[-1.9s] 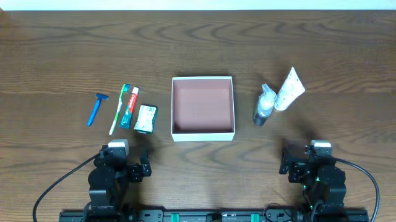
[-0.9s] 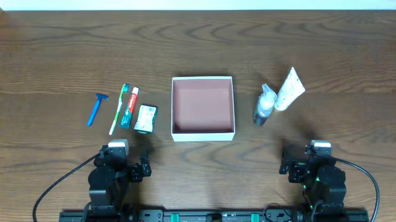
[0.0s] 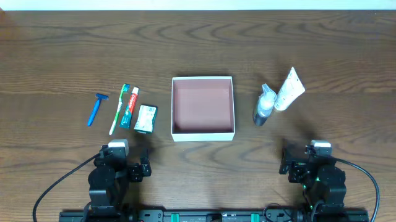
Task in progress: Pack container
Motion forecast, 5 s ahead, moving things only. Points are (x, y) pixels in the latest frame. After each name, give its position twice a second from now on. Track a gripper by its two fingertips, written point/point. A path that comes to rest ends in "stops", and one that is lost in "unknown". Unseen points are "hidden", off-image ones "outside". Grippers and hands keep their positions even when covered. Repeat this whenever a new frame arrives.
blue razor: (97, 109) (97, 109) (97, 109) (97, 109) (97, 109) (97, 109) (96, 109) (94, 109) (95, 107) (106, 94) (132, 91)
left gripper: (106, 147)/(145, 148) (104, 141)/(145, 139) (80, 107)/(118, 107) (56, 73)/(91, 75) (67, 83)/(93, 86) (84, 100)/(101, 104) (89, 102)/(102, 105) (93, 103)/(98, 104) (95, 100)/(99, 102) (105, 88)/(109, 89) (130, 85)/(135, 86)

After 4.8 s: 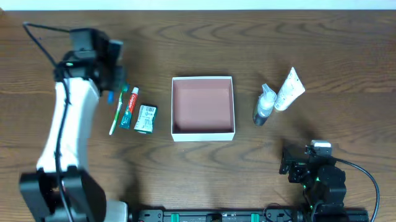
blue razor: (113, 86) (160, 99) (185, 109) (185, 116) stops
left gripper: (111, 80)/(116, 81) (159, 93)/(163, 94) (183, 103)/(188, 104) (183, 110)/(187, 110) (153, 89)/(164, 90) (122, 75)/(139, 76) (99, 89)/(115, 90) (111, 97)/(125, 99) (114, 100)/(125, 102) (115, 101)/(120, 101) (112, 97)/(116, 97)

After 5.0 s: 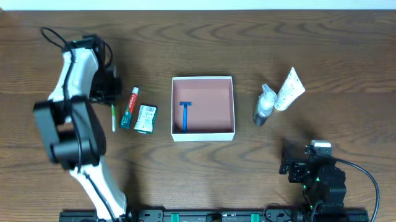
green and white toothbrush: (113, 105) (164, 101) (191, 104) (190, 109) (194, 111) (199, 112) stops
red and teal toothpaste tube: (129, 109) (129, 109) (129, 109) (129, 109) (129, 109) (129, 109) (129, 109) (130, 109) (129, 114) (152, 98) (174, 102)
left gripper: (111, 96)/(115, 96) (163, 92)/(168, 93) (190, 97)/(194, 98) (188, 105)/(195, 107) (188, 99)/(199, 103) (159, 87)/(174, 90) (125, 88)/(141, 91) (125, 97)/(137, 99) (127, 104)/(134, 105) (149, 87)/(157, 88) (172, 92)/(180, 94)

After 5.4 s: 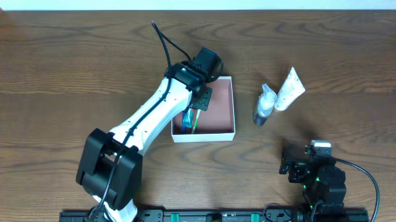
green and white toothbrush: (199, 112) (200, 112) (207, 113) (207, 113) (207, 113) (206, 113) (205, 113) (202, 112) stops
red and teal toothpaste tube: (190, 108) (192, 113) stops
left gripper: (188, 99)/(196, 101) (189, 107)/(197, 110) (191, 100)/(205, 104) (199, 98)/(213, 103) (208, 109)/(220, 114) (210, 116)/(220, 121) (207, 118)/(217, 123) (203, 114)/(213, 119) (199, 112)/(210, 117) (181, 104)/(195, 110) (136, 102)/(157, 105)

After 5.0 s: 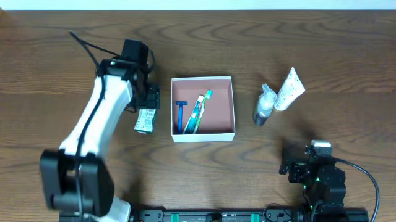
green and white soap packet: (146, 119) (146, 119) (148, 111) (150, 103) (184, 99) (187, 106) stops
left gripper: (136, 102)/(157, 105) (137, 113)/(159, 117) (139, 106)/(159, 109) (141, 99)/(160, 101) (175, 95)/(194, 99) (179, 103)/(197, 106) (177, 104)/(200, 109) (173, 93)/(196, 99) (101, 91)/(131, 94) (79, 93)/(109, 94) (79, 93)/(109, 94)
right gripper: (285, 147)/(323, 147) (285, 147)/(323, 147) (285, 147)/(323, 147) (285, 147)/(323, 147) (285, 147)/(323, 147) (285, 147)/(323, 147) (285, 147)/(323, 147) (285, 147)/(323, 147) (284, 144)/(319, 144) (274, 138)/(303, 138) (273, 128)/(299, 126)

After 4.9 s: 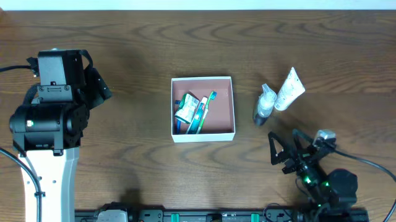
white cream tube: (290, 90) (290, 90) (290, 90) (290, 90) (290, 91) (291, 93) (286, 53) (227, 91) (223, 84) stops
right gripper: (270, 133)/(295, 130) (282, 110)/(313, 110) (267, 91)/(298, 90) (271, 82)/(300, 81) (281, 84)/(302, 84) (290, 84)/(301, 86) (298, 60)/(309, 60) (224, 82)/(235, 78) (217, 80)/(229, 77) (217, 82)/(229, 78) (214, 82)/(231, 77)

